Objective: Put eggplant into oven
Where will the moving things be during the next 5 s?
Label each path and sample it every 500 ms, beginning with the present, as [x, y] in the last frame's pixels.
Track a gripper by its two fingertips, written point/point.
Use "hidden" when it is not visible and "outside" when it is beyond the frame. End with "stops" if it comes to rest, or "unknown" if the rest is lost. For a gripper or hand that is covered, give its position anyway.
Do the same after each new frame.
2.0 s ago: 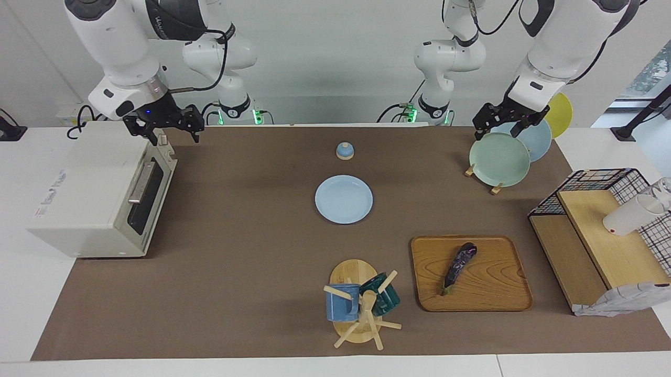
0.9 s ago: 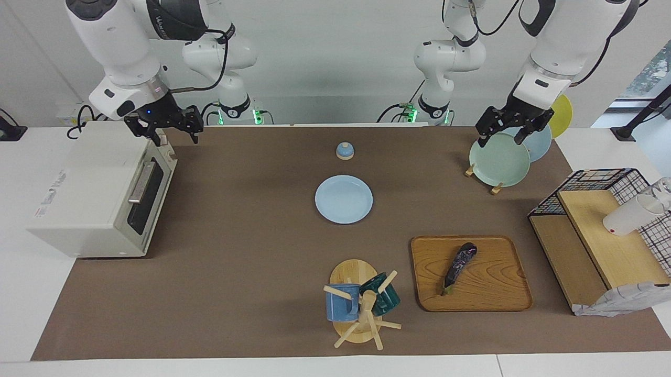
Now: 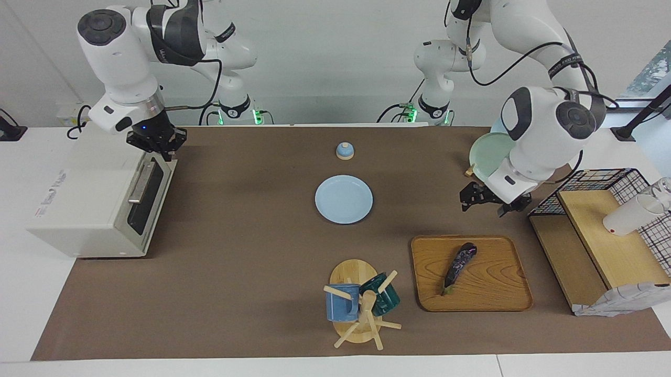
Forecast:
purple eggplant: [459, 266] [459, 266] [459, 266] [458, 267] [461, 271] [448, 237] [385, 203] [359, 196] [358, 199] [356, 201] [351, 202]
oven door with glass window: [148, 197] [148, 197] [148, 197] [148, 197] [148, 197] [149, 198] [163, 206] [177, 211] [182, 212] stops
robot's left gripper: [463, 223]/[494, 230] [455, 247]/[485, 258] [451, 252]/[481, 263] [456, 254]/[474, 261] [460, 250]/[474, 255] [418, 195]/[432, 197] [357, 183]/[370, 184] [351, 187]/[363, 187] [347, 193]/[359, 194] [347, 194]/[358, 195] [339, 191]/[359, 192]
robot's right gripper: [161, 165]/[161, 165] [154, 169]/[154, 169] [151, 172]/[152, 172] [146, 175]/[146, 175] [145, 175]/[146, 175] [153, 176]/[153, 176] [187, 188]/[187, 188] [208, 205]/[208, 205] [215, 213]/[215, 213] [232, 213]/[232, 213] [241, 210]/[250, 210]

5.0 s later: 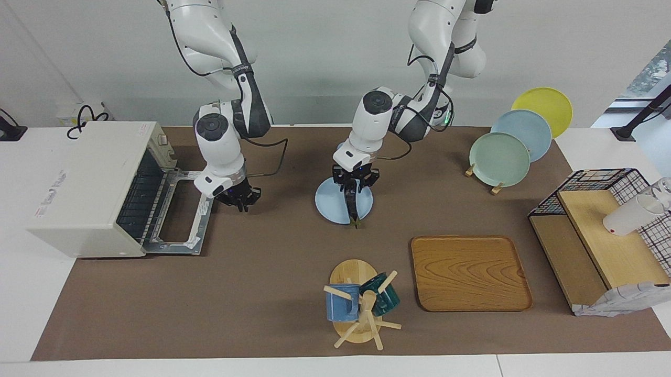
purple eggplant: [351, 202] [353, 201] [353, 201] [353, 201] [351, 201] [350, 201] [352, 201] [335, 197] [279, 191] [208, 194] [151, 211]
light blue plate: [344, 199] [344, 199] [344, 199] [344, 199] [344, 199] [344, 199] [345, 199] [331, 195] [273, 187] [205, 188] [164, 197]
robot's left gripper: [339, 191]/[359, 192] [366, 196]/[394, 196] [461, 194]/[492, 192] [473, 157]/[506, 156] [475, 151]/[508, 149] [481, 140]/[515, 137] stops
robot's right gripper: [241, 211]/[249, 210] [252, 206]/[263, 205] [296, 187]/[324, 182] [361, 174]/[388, 169] [369, 190]/[388, 186] [367, 194]/[381, 191] [367, 194]/[374, 193] [355, 190]/[356, 189] [307, 175]/[308, 175] [212, 183]/[213, 183] [177, 190]/[178, 189]

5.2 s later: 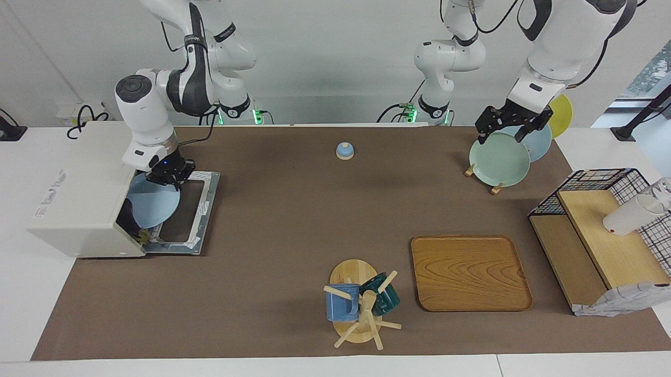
light blue plate: [150, 200] [155, 199] [155, 200] [155, 200] [155, 200] [155, 200] [155, 200] [155, 200] [145, 198] [132, 197] [126, 198]
oven door with glass window: [183, 212] [183, 212] [183, 212] [183, 212] [183, 212] [183, 212] [183, 212] [183, 212] [172, 208] [156, 202] [148, 198]
robot's right gripper: [180, 190]/[181, 190] [177, 192]/[189, 188] [216, 194]/[216, 194] [223, 207]/[223, 207] [223, 211]/[224, 211] [222, 211]/[222, 211] [217, 212]/[217, 212] [214, 212]/[215, 212] [199, 202]/[200, 202] [162, 189]/[162, 189] [147, 182]/[147, 182]

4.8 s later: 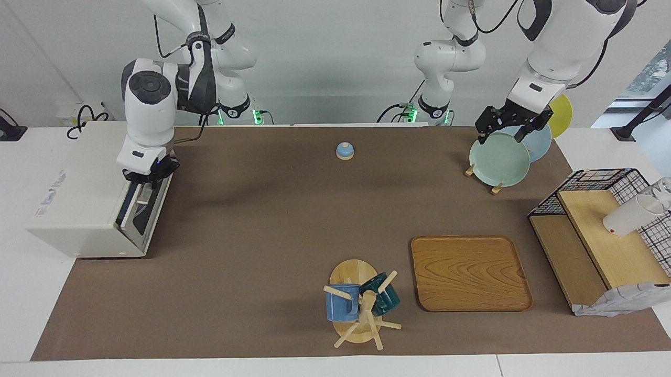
robot's right gripper: [152, 187]/[152, 187] [144, 167]/[145, 167] [181, 154]/[181, 154] [177, 153]/[199, 149] [160, 153]/[200, 148] [156, 149]/[196, 144] [156, 150]/[196, 145] [151, 149]/[191, 144] [150, 143]/[190, 139] stops

